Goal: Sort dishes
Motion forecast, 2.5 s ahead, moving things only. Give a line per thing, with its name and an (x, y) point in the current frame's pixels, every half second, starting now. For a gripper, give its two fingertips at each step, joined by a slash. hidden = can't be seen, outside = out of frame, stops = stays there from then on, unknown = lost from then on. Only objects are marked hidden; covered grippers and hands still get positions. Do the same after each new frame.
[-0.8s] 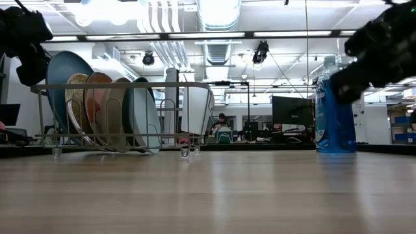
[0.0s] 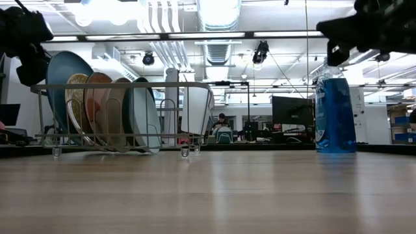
robot's right gripper: (321, 23)/(321, 23) (337, 45)/(337, 45) (354, 40)/(354, 40) (350, 63)/(350, 63) (350, 67)/(350, 67) (349, 67)/(349, 67)

